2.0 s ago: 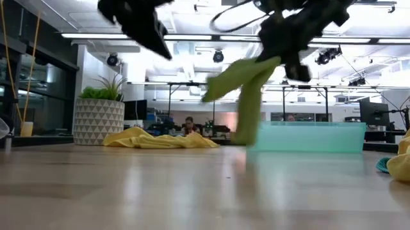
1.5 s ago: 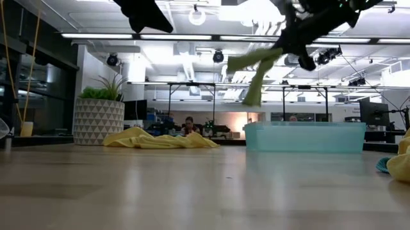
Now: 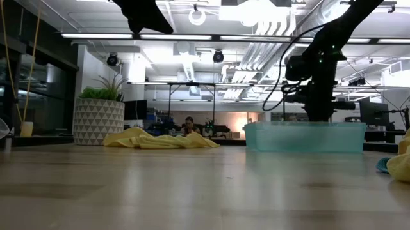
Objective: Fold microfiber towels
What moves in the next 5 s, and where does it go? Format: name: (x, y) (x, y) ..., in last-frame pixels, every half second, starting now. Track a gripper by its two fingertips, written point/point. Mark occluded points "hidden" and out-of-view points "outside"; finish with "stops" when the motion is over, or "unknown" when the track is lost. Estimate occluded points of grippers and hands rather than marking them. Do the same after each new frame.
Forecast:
yellow microfiber towel: (402, 160) (402, 160) (402, 160) (402, 160) (402, 160) (402, 160) (402, 160) (402, 160) (402, 160) (401, 156) (396, 146)
robot's left gripper: (171, 20)/(171, 20) (171, 20)/(171, 20) (171, 21)/(171, 20) (171, 21)/(171, 20) (171, 21)/(171, 21) (171, 22)/(171, 21) outside outside outside stops
robot's right gripper: (316, 133)/(316, 133) (315, 133)/(321, 133) (301, 111)/(316, 113) (283, 129)/(284, 130) (290, 140)/(291, 141) (282, 115)/(282, 115) (260, 33)/(260, 33) (277, 47)/(278, 51) outside (409, 126)/outside (358, 90)/(359, 91)

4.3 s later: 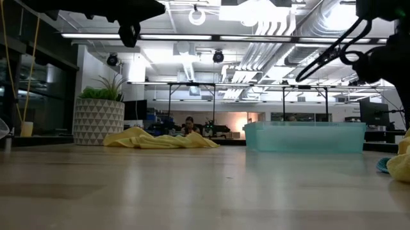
yellow microfiber towel: (402, 160) (401, 149) (381, 142) (356, 136) (332, 130) (327, 129) (320, 126) (303, 118) (197, 88) (197, 75) (199, 73)
robot's left gripper: outside outside outside (167, 18)/(167, 18) (215, 95)/(218, 78) (237, 136)/(246, 124) (235, 144)/(240, 140) (213, 85)/(213, 85) (165, 11)/(165, 11) outside outside
robot's right gripper: outside (400, 122)/(406, 125) (289, 31)/(289, 31) (256, 48)/(256, 48) (255, 50)/(255, 50) (255, 49)/(255, 49) (254, 47)/(254, 47) (253, 27)/(253, 27) (253, 15)/(253, 15) (261, 8)/(261, 8) (274, 4)/(274, 4)

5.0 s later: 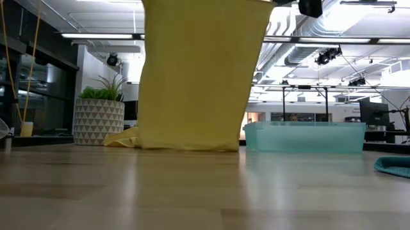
yellow microfiber towel: (199, 73) (145, 110) (109, 136) (102, 145) (102, 145) (102, 145) (102, 145) (136, 125) (191, 104) (209, 77) (212, 64)
robot's left gripper: outside outside (50, 81)/(50, 81) (41, 103)/(41, 103) (45, 104)/(45, 104) (46, 104)/(46, 104) (47, 104)/(47, 104) (86, 66)/(86, 66) (155, 35)/(155, 35) (165, 0)/(165, 0) outside
robot's right gripper: (274, 4)/(274, 4) (296, 11)/(296, 11) (258, 56)/(258, 57) (197, 137)/(197, 138) (188, 141)/(185, 136) (185, 149)/(183, 143) (181, 145)/(180, 142) (200, 88)/(200, 88) (248, 33)/(248, 33) (266, 7)/(266, 7) outside

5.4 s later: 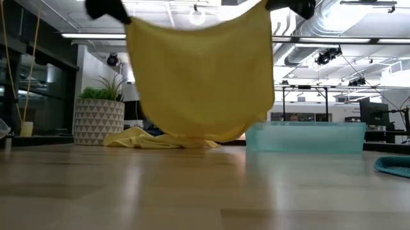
yellow microfiber towel: (202, 77) (191, 109) (205, 104) (204, 128) (206, 134) (204, 136) (200, 145) (199, 151) stops
robot's left gripper: (127, 13)/(127, 13) (60, 59)/(60, 59) outside (85, 43)/(85, 43) (126, 91)/(126, 91) (131, 100)/(131, 100) (131, 101)/(132, 100) (130, 101)/(134, 98) (121, 106)/(118, 96) (104, 109)/(87, 103) (100, 143)/(82, 145)
robot's right gripper: (267, 10)/(267, 10) (322, 80)/(322, 80) outside (336, 73)/(336, 73) (298, 108)/(298, 108) (292, 111)/(292, 111) (290, 111)/(290, 111) (299, 116)/(303, 119) (339, 116)/(335, 120) (316, 99)/(314, 109) (302, 89)/(302, 102)

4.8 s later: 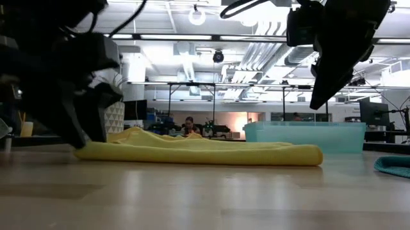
yellow microfiber towel: (199, 151) (201, 152) (203, 152) (204, 146) (204, 115) (204, 84) (200, 91) (183, 122) (180, 147) (188, 132) (195, 140)
robot's left gripper: (103, 131)/(84, 131) (96, 142)/(91, 143) (93, 143)/(93, 143) (79, 142)/(79, 142) (105, 79)/(105, 79) (130, 31)/(130, 31) (135, 52)/(135, 52) (91, 91)/(91, 91) (30, 138)/(30, 138) (87, 103)/(87, 103) (112, 119)/(112, 119)
robot's right gripper: (314, 98)/(312, 108) (285, 86)/(278, 100) (309, 166)/(294, 164) (315, 157)/(314, 157) (301, 73)/(301, 73) (275, 33)/(275, 33) (259, 54)/(259, 54) (271, 112)/(270, 112) (312, 154)/(312, 154) (301, 113)/(301, 113) (285, 126)/(285, 126)

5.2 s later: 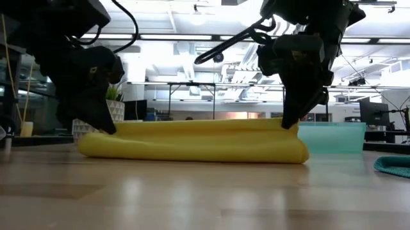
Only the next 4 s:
yellow microfiber towel: (197, 142) (200, 144) (199, 145) (194, 146) (194, 146) (194, 146) (200, 147) (206, 147) (216, 147)
robot's left gripper: (112, 121)/(112, 121) (111, 128)/(112, 127) (110, 133)/(113, 130) (114, 96)/(116, 89) (127, 83)/(124, 70) (150, 112)/(147, 105) (161, 141)/(160, 136) (172, 138)/(172, 133) (173, 136)/(174, 131)
robot's right gripper: (288, 128)/(288, 128) (287, 128)/(287, 128) (290, 128)/(295, 132) (304, 106)/(306, 112) (301, 99)/(313, 123) (298, 130)/(317, 152) (281, 141)/(303, 164) (283, 147)/(305, 167) (300, 155)/(300, 156)

